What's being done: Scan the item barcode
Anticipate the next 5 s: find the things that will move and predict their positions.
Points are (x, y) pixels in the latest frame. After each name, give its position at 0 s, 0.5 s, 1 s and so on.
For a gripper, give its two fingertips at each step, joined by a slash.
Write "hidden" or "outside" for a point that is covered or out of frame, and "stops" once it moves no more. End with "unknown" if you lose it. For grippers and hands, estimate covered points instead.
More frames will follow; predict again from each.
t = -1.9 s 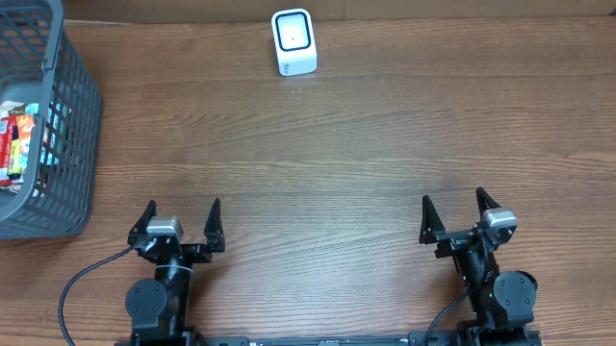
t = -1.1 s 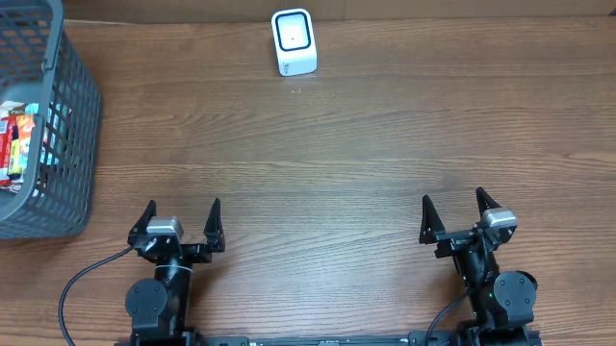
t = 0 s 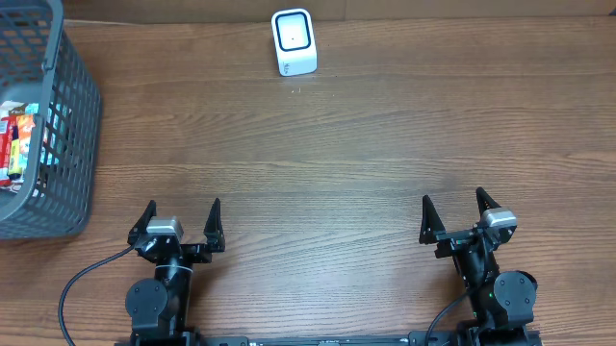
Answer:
robot's left gripper: (160, 202)/(212, 203) (160, 202)/(212, 203) (160, 202)/(212, 202) (131, 187)/(199, 196) outside/(95, 172) (42, 62)/(130, 67) outside/(31, 72) outside/(16, 104) (8, 135)/(58, 123) (38, 152)/(80, 140) (49, 150)/(75, 142)

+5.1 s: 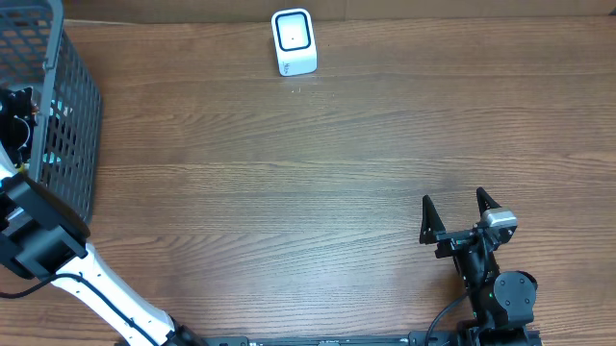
teal packet: (35, 135) (16, 106) hidden hidden hidden (413, 169) (428, 176) (431, 183) stops
small orange tissue pack: hidden (10, 100) hidden hidden hidden hidden hidden hidden hidden (427, 178) (426, 178)
robot's left gripper: (50, 149)/(72, 143) (12, 122)/(37, 113) outside/(5, 58) (184, 82)/(215, 80) (347, 133)/(371, 141) (390, 170)/(411, 180) (414, 179)/(434, 191) (410, 184)/(432, 198) (402, 179)/(441, 204) (408, 155)/(451, 180) (374, 136)/(417, 161)

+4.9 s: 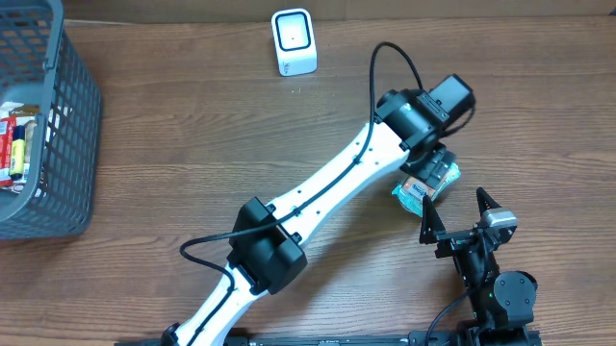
beige and brown snack pouch: (23, 149) (23, 149) (23, 149) (23, 149) (23, 149) (23, 149) (22, 149) (13, 134) hidden hidden (216, 122)
red stick packet: (6, 151) (6, 151) (6, 151) (6, 151) (6, 151) (6, 151) hidden (6, 148) hidden hidden (197, 126)
yellow highlighter: (17, 153) (17, 153) (17, 153) (17, 153) (17, 153) (18, 153) (20, 151) (21, 149) hidden hidden (214, 125)
robot's left gripper: (386, 146)/(429, 172) (216, 40)/(275, 48) outside outside outside/(29, 134) (6, 159)/(53, 146) (28, 159)/(44, 153) (28, 152)/(37, 148) outside (33, 72)/(42, 69) (198, 114)/(200, 114)

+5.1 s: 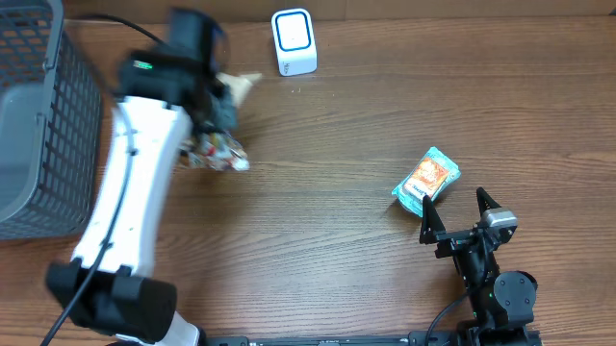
beige and brown snack pouch: (216, 122) (269, 177) (263, 180) stops
red stick packet: (197, 126) (252, 180) (247, 185) (240, 185) stops
yellow highlighter: (214, 125) hidden hidden (261, 185) stops
robot's left gripper: (220, 127)/(222, 127) (266, 177)/(269, 177) (253, 181)/(277, 183) (249, 180)/(270, 182) (223, 180)/(248, 180) (148, 174)/(178, 166) (110, 182)/(158, 165) stops
robot's right gripper: (427, 200)/(476, 191) (427, 200)/(476, 191) (427, 200)/(476, 191) (427, 200)/(476, 191) (427, 200)/(476, 191) (427, 200)/(476, 191) (427, 200)/(476, 191) (427, 200)/(476, 191) (427, 200)/(476, 191) (427, 200)/(476, 191) (453, 193)/(511, 185)

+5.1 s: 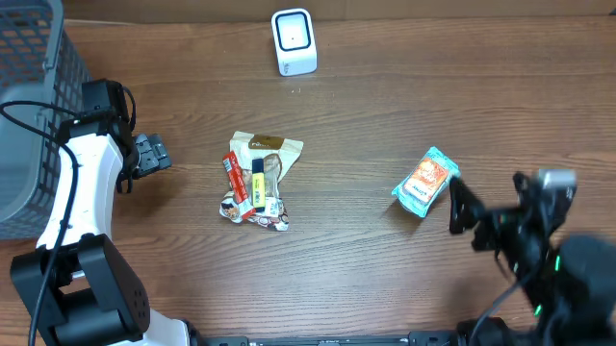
small orange tissue pack: (426, 178) (426, 178) (426, 178) (426, 179) (426, 179) (427, 171) (354, 181) (331, 190) (321, 199) (317, 203) (317, 203)
robot's right gripper: (454, 183)/(512, 176) (425, 155)/(452, 156) (425, 165)/(459, 181) (417, 164)/(448, 181) (413, 177)/(438, 190) (415, 165)/(432, 173) (347, 174)/(364, 176) (299, 198)/(329, 195) (324, 179)/(372, 176) (395, 154)/(444, 169) (407, 166)/(452, 187)

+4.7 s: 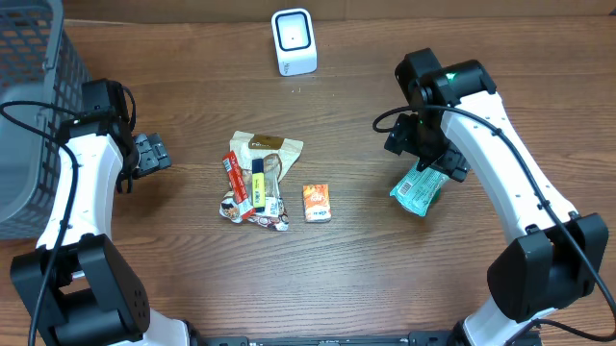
teal packet: (424, 181) (424, 181) (424, 181) (424, 181) (424, 182) (424, 183) (424, 183) (424, 183) (401, 171) (368, 173) (359, 186)
robot's right gripper: (403, 156)/(451, 174) (406, 172)/(450, 193) (404, 171)/(444, 192) (409, 178)/(439, 193) (410, 166)/(443, 179) (407, 175)/(447, 189) (407, 176)/(441, 190) (411, 180)/(438, 190) (395, 169)/(417, 175) (352, 180)/(374, 180) (348, 191)/(372, 189)

